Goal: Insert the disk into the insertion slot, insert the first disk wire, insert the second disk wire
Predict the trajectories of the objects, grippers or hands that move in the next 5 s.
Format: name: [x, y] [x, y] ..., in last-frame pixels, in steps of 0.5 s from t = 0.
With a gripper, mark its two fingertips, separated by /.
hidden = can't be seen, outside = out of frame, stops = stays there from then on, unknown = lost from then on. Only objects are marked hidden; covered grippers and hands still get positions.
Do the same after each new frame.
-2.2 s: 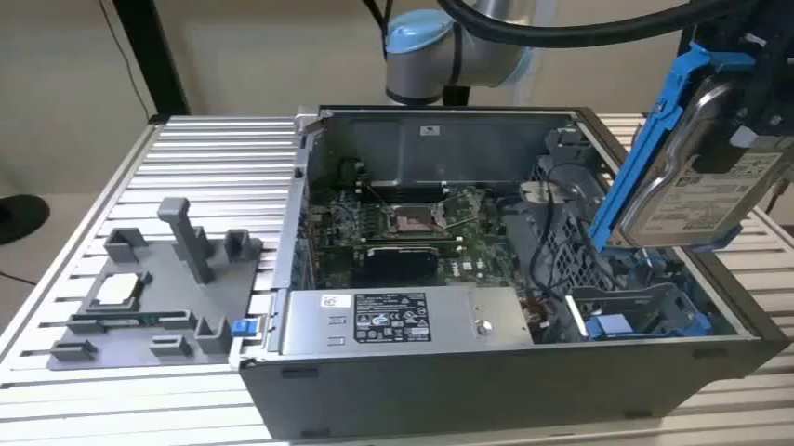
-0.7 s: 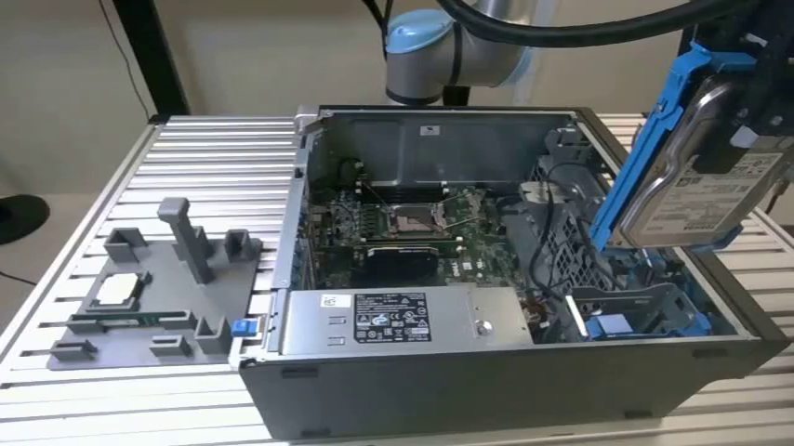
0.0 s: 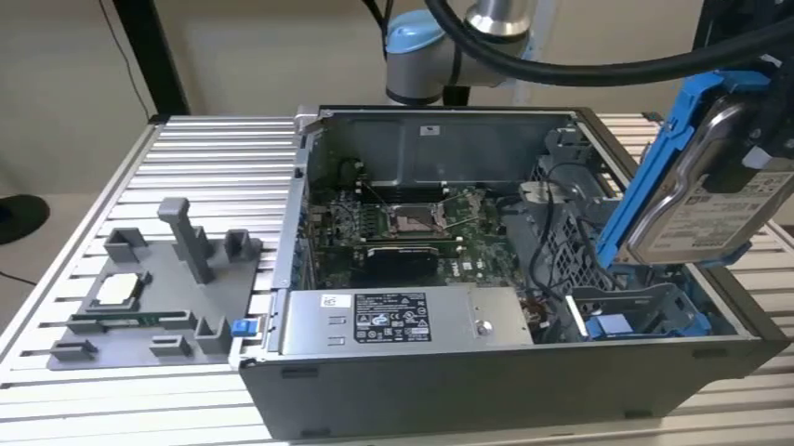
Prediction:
hard disk in blue caddy: [717, 175] [716, 185] [710, 194] [708, 198] [708, 198] [708, 200] [705, 207] [701, 213] [696, 219] [691, 225] [686, 231]
gripper: [705, 175]/[705, 175] [703, 186]/[703, 186] [699, 196]/[699, 196] [698, 199]/[698, 199] [698, 199]/[698, 199] [697, 200]/[697, 200] [695, 205]/[695, 205] [695, 211]/[695, 211] [691, 215]/[691, 215] [686, 222]/[686, 222] [679, 230]/[679, 230]

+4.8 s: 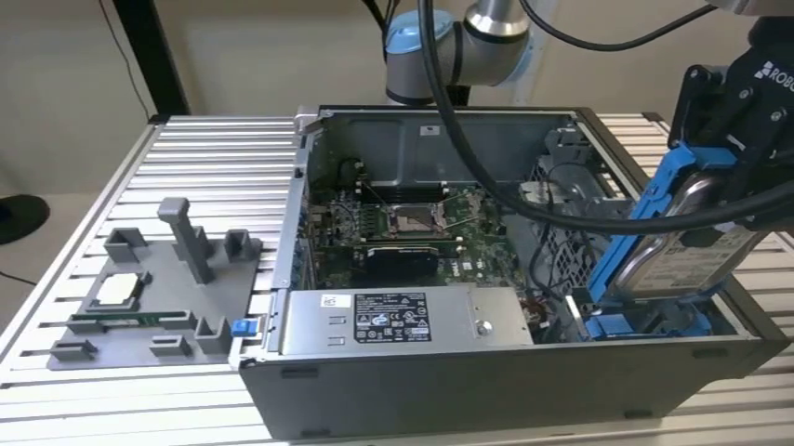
hard disk in blue caddy: [689, 229] [682, 234] [678, 239] [672, 244] [666, 250] [661, 257] [656, 264] [649, 273] [632, 293] [629, 297] [627, 300]
gripper: [682, 227]/[682, 227] [675, 233]/[675, 233] [672, 235]/[672, 235] [666, 239]/[666, 239] [661, 245]/[661, 245] [658, 254]/[658, 254] [653, 261]/[653, 261] stops

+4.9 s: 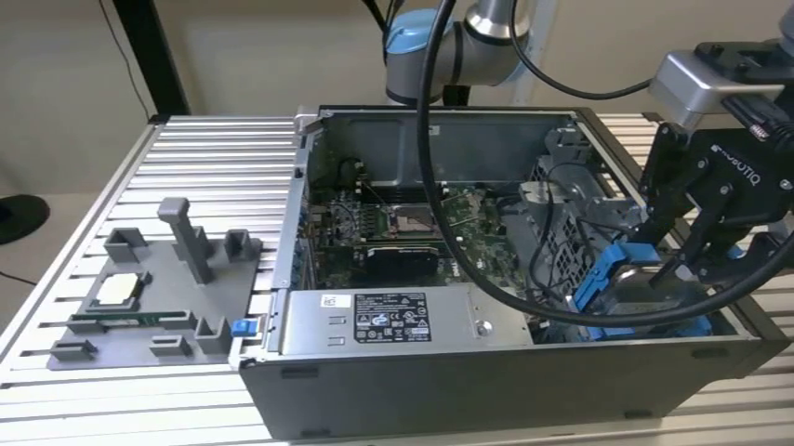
hard disk in blue caddy: [629, 297] [620, 311] [611, 324] [608, 330] stops
gripper: [650, 264]/[650, 264] [634, 218]/[689, 300] [634, 218]/[689, 300] [634, 217]/[689, 299] [633, 212]/[687, 292] [633, 205]/[687, 281] [635, 203]/[692, 276] [636, 207]/[696, 277] [624, 198]/[681, 263] [624, 200]/[683, 263] [620, 203]/[679, 265]

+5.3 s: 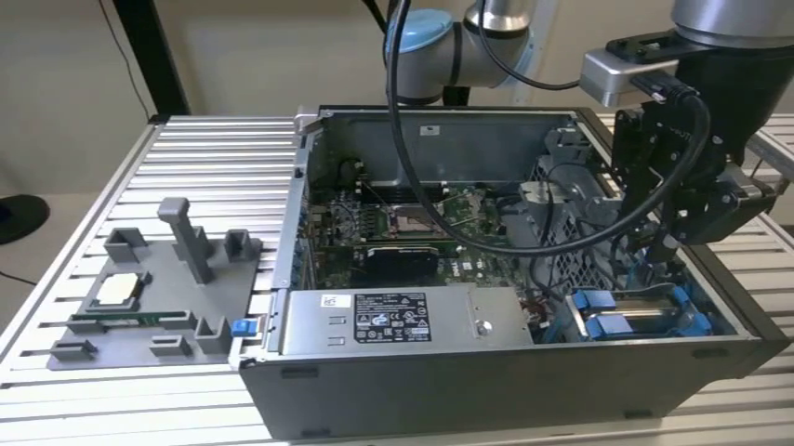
gripper: [618, 202]/[678, 264] [618, 202]/[677, 264] [619, 201]/[679, 263] [620, 200]/[680, 261] [619, 201]/[681, 261] [617, 201]/[681, 260] [616, 200]/[681, 258] [615, 199]/[681, 258] [614, 199]/[679, 258] [613, 199]/[678, 258] [620, 209]/[667, 251]

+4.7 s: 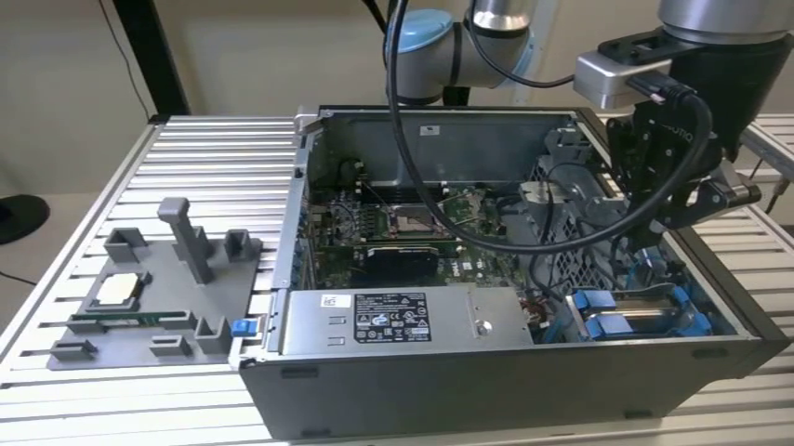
gripper: [613, 199]/[678, 258] [638, 236]/[638, 236] [638, 236]/[638, 236] [638, 236]/[638, 236] [639, 236]/[639, 236] [647, 240]/[647, 240] [653, 245]/[653, 245] [661, 255]/[661, 255] [667, 266]/[667, 266] stops

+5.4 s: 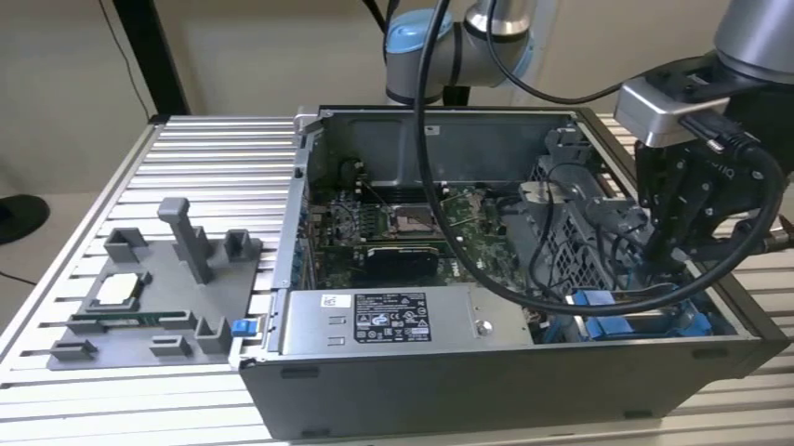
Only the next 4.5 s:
gripper: [658, 260]/[658, 260] [646, 262]/[646, 262] [639, 262]/[639, 262] [651, 260]/[651, 260] [662, 261]/[662, 261] [670, 266]/[670, 266] [675, 269]/[675, 269] stops

